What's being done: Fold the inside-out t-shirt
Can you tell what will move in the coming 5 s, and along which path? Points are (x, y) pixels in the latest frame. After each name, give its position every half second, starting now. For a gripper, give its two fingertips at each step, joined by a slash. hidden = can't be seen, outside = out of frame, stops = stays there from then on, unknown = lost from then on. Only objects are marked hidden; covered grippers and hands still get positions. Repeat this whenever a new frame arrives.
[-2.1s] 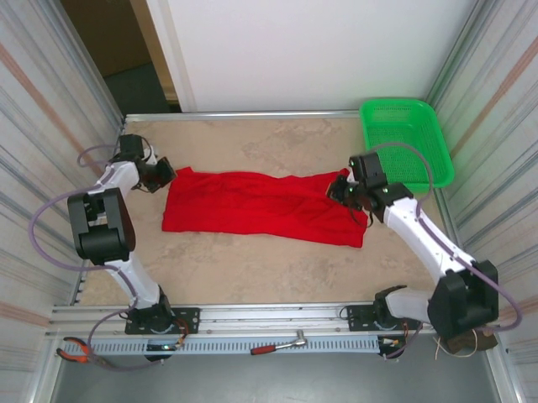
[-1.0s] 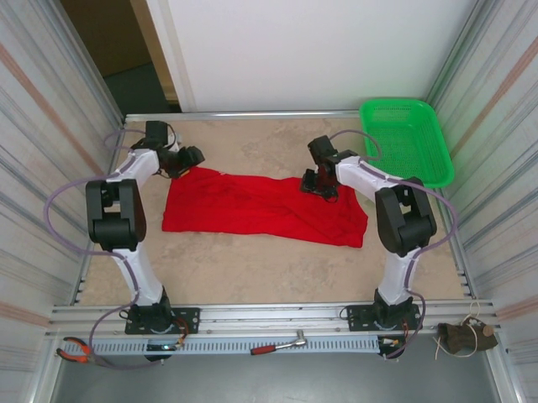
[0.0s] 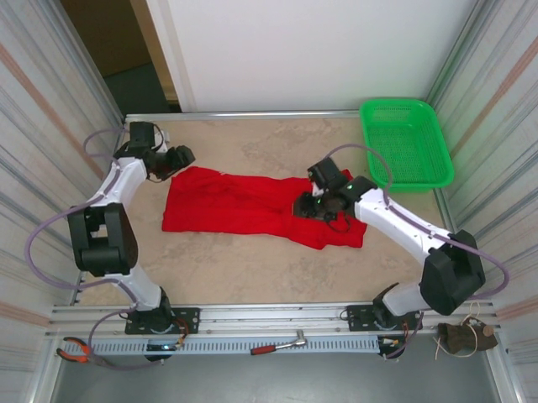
red t-shirt: (268, 207) (268, 207) (268, 207) (269, 207) (271, 208) (275, 211) (282, 214) (272, 212) (272, 212) (265, 211) (260, 210)
robot's left gripper: (178, 168)/(192, 160) (177, 167)/(194, 164) (187, 170)/(193, 171) (189, 163)/(189, 163) (171, 175)/(173, 172) (174, 175)/(181, 166) (184, 193)/(191, 183) (189, 172)/(198, 163) (279, 198)/(291, 196) (267, 217)/(280, 215) (264, 199)/(276, 197)
robot's right gripper: (297, 212)/(309, 214) (296, 205)/(306, 209) (301, 211)/(311, 216) (307, 211)/(316, 218) (311, 212)/(319, 218) (314, 212)/(322, 219) (322, 217)/(331, 223) (344, 195)/(360, 206) (346, 201)/(366, 211) (340, 210)/(362, 221) (334, 208)/(357, 220)

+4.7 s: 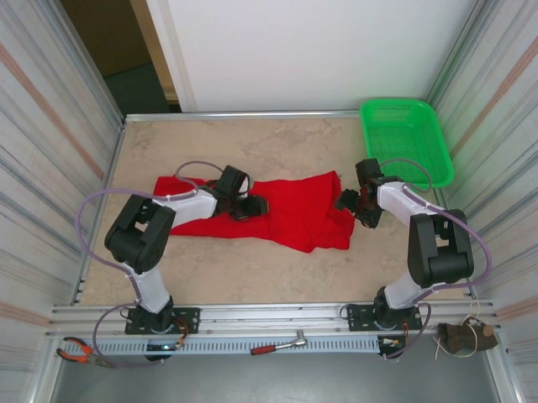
red t-shirt: (260, 210) (260, 210) (257, 210) (262, 210) (280, 213) (288, 219) (281, 219) (264, 219) (250, 221) (242, 228) (239, 228)
robot's left gripper: (255, 214)/(267, 211) (274, 197)/(285, 195) (275, 213)/(286, 211) (261, 203)/(273, 201) (237, 213)/(249, 209) (264, 206)/(277, 204) (283, 217)/(295, 216) (253, 192)/(263, 186) (204, 190)/(211, 180) (178, 192)/(184, 180) (207, 199)/(218, 191)
robot's right gripper: (340, 209)/(362, 220) (329, 209)/(351, 220) (311, 206)/(330, 215) (322, 206)/(323, 206) (348, 200)/(349, 200) (351, 192)/(352, 192) (342, 184)/(343, 185) (299, 179)/(300, 179) (255, 192)/(256, 191) (201, 220)/(224, 216) (282, 213)/(305, 216)

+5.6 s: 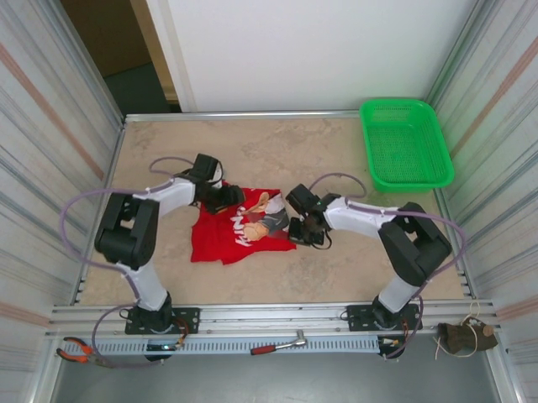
red t-shirt: (240, 224) (250, 190) (250, 189) (250, 189) (247, 185) (245, 191) (245, 197) (255, 206) (266, 215) stops
robot's left gripper: (228, 207)/(243, 201) (255, 162)/(270, 160) (247, 218)/(263, 215) (262, 230)/(277, 227) (252, 221)/(252, 221) (243, 232)/(244, 232) (241, 240)/(241, 240) (239, 238)/(239, 238) (235, 248)/(236, 248) (221, 241)/(234, 239) (249, 218)/(262, 217)
robot's right gripper: (296, 241)/(296, 241) (305, 203)/(322, 211) (290, 186)/(306, 190) (285, 183)/(295, 185) (308, 207)/(308, 207) (273, 205)/(288, 204) (277, 209)/(285, 208) (300, 222)/(300, 222) (307, 243)/(307, 243) (310, 227)/(321, 229) (287, 200)/(292, 201)

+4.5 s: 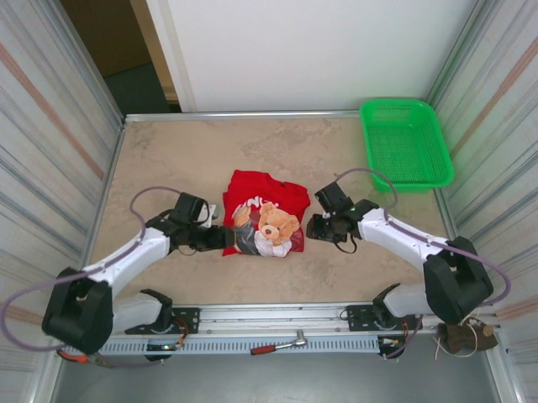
robot's left gripper: (221, 243)/(234, 241) (247, 215)/(260, 214) (248, 236)/(261, 234) (249, 231)/(263, 230) (245, 254)/(261, 252) (242, 249)/(257, 246) (242, 245)/(257, 242) (243, 244)/(257, 242) (244, 243)/(257, 239) (244, 242)/(257, 239) (243, 216)/(257, 213)
robot's right gripper: (311, 233)/(321, 234) (289, 197)/(295, 199) (293, 220)/(301, 223) (303, 257)/(316, 258) (299, 262)/(311, 262) (300, 251)/(300, 251) (295, 249)/(307, 248) (290, 246)/(293, 246) (304, 244)/(305, 244) (325, 247)/(325, 247) (278, 226)/(278, 226)

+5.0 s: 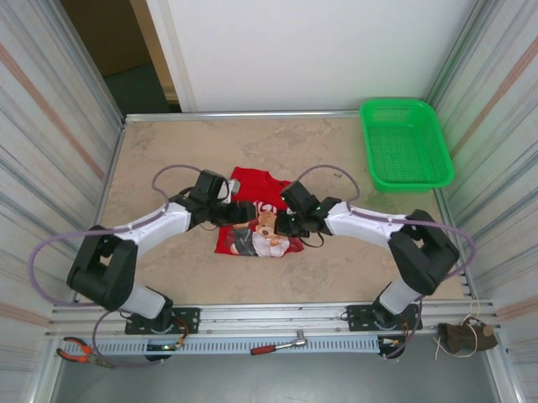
red t-shirt: (262, 214) (267, 223) (267, 223) (267, 223) (268, 213) (271, 186) (273, 172) (272, 178) (271, 189) stops
robot's left gripper: (241, 219)/(256, 216) (245, 243)/(260, 241) (214, 197)/(232, 190) (223, 203)/(241, 195) (246, 198)/(254, 195) (252, 172)/(253, 171) (252, 139)/(252, 139) (251, 193)/(252, 192) (246, 188)/(252, 186) (239, 158)/(253, 156) (249, 177)/(261, 173)
robot's right gripper: (278, 229)/(278, 229) (302, 236)/(302, 236) (306, 181)/(324, 188) (292, 194)/(310, 201) (277, 197)/(289, 202) (285, 172)/(286, 173) (294, 142)/(295, 142) (290, 192)/(291, 193) (292, 184)/(299, 189) (298, 167)/(303, 170) (293, 180)/(296, 183)

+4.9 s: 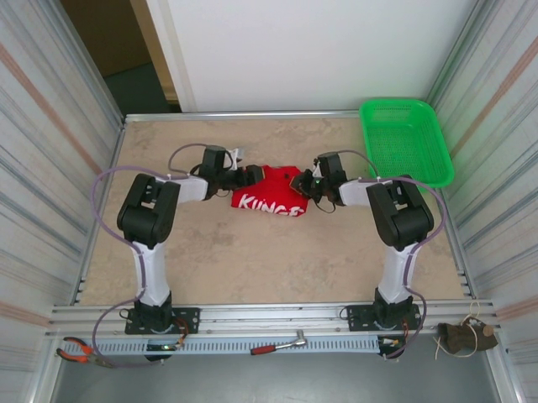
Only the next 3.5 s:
red t-shirt: (270, 191) (272, 188) (271, 188) (252, 183) (204, 177) (191, 176) stops
robot's left gripper: (251, 180)/(263, 176) (234, 165)/(250, 160) (232, 188)/(248, 181) (246, 188)/(246, 188) (170, 175)/(179, 172) (141, 157)/(170, 153) (169, 204)/(197, 206) (168, 188)/(195, 191)
robot's right gripper: (292, 184)/(294, 186) (296, 165)/(301, 168) (292, 181)/(296, 185) (292, 175)/(298, 180) (325, 159)/(347, 172) (368, 182)/(398, 194) (366, 191)/(396, 196) (365, 187)/(393, 192)

